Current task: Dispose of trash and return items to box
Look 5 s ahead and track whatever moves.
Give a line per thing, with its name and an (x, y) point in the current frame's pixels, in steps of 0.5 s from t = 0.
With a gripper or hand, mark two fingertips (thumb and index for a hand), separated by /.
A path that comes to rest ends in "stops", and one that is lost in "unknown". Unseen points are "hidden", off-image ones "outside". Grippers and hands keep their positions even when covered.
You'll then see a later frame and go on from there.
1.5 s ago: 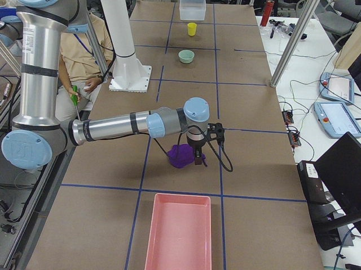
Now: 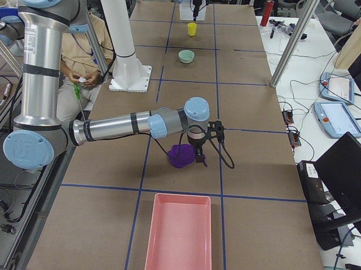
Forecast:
yellow cup: (192, 29) (192, 29) (192, 29) (194, 24) (198, 15) (202, 7) (199, 6) (197, 5) stops
hand on the right: (85, 78)/(83, 84) (85, 79)/(83, 84) (84, 80)/(84, 84) outside outside outside outside outside (83, 73)/(82, 78) (85, 53)/(82, 57) outside
robot's left gripper: (195, 19)/(193, 24) (192, 22)/(190, 27) (191, 25)/(189, 29) (191, 28)/(190, 30) (196, 19)/(196, 19) (202, 3)/(201, 3) (198, 0)/(198, 1) (195, 4)/(195, 4) (194, 9)/(194, 9) stops

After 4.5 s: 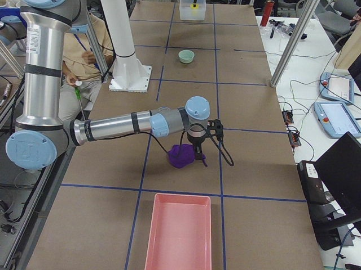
purple cloth: (184, 156) (184, 156) (184, 156) (184, 156) (184, 156) (184, 155) (188, 151) (187, 159) (184, 173) (175, 208) (167, 238)
hand on the left: (77, 80)/(75, 85) (76, 80)/(74, 85) (76, 80)/(74, 85) outside outside outside (78, 82)/(77, 86) (73, 75)/(74, 81) (67, 65)/(69, 73) (63, 49)/(62, 51) (61, 40)/(58, 39)
hand on the right: (85, 53)/(82, 56) outside outside outside outside outside (82, 80)/(82, 87) (84, 82)/(83, 88) stops
robot's left gripper: (192, 10)/(192, 10) (193, 10)/(193, 11) (199, 5)/(198, 7) outside outside outside/(210, 0) (212, 0)/(212, 3) (206, 15)/(207, 19) (202, 22)/(203, 26) (201, 24)/(202, 29) (196, 32)/(195, 37)
robot's right gripper: (194, 141)/(197, 158) (194, 140)/(197, 157) (194, 133)/(196, 149) (191, 132)/(190, 146) (185, 141)/(184, 155) (187, 145)/(187, 154) (189, 146)/(189, 147) (190, 145)/(190, 145) (181, 174)/(181, 175) (176, 208)/(176, 209) (169, 230)/(169, 231)

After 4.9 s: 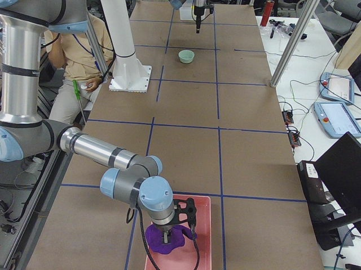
pale green bowl: (186, 56) (186, 56) (186, 56) (189, 52) (192, 49) (193, 34) (194, 18) (196, 2) (194, 2) (191, 4) (191, 4)
purple cloth: (166, 238) (171, 241) (176, 243) stops
hand on the left: (59, 36)/(56, 34) (72, 61)/(71, 64) (84, 84)/(84, 91) stops
robot's left gripper: (197, 30)/(197, 34) (189, 43)/(188, 48) (186, 51)/(185, 56) (185, 55)/(184, 57) (188, 50)/(188, 50) (204, 21)/(204, 22) outside outside outside/(191, 0) outside/(190, 0) outside
robot's right gripper: (170, 229)/(170, 230) (167, 229)/(167, 235) (180, 201)/(182, 222) (191, 168)/(195, 188) (193, 152)/(196, 170) (192, 146)/(196, 163) (194, 142)/(197, 160) stops

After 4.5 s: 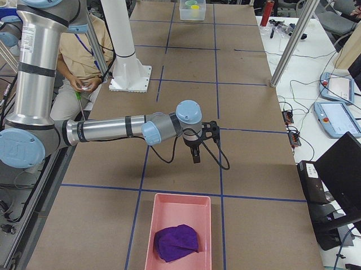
hand on the left: (82, 86)/(82, 92) (82, 86)/(82, 92) (82, 86)/(82, 92) (82, 86)/(82, 92) (82, 86)/(82, 92) (82, 86)/(82, 92) (81, 87)/(79, 95) (79, 88)/(75, 98) (75, 88)/(72, 98) (71, 88)/(68, 98) (69, 88)/(67, 98)
robot's left gripper: outside/(190, 0) outside outside outside/(202, 4) (197, 6)/(194, 10) (196, 6)/(193, 10) outside/(198, 2) outside stops
robot's right gripper: (194, 143)/(197, 160) (194, 143)/(197, 160) (199, 142)/(202, 159) (200, 142)/(202, 159) (200, 144)/(202, 161) (200, 144)/(202, 162) (200, 144)/(202, 162) (200, 145)/(202, 163) (199, 146)/(201, 163) (197, 149)/(199, 167) (196, 151)/(197, 169)

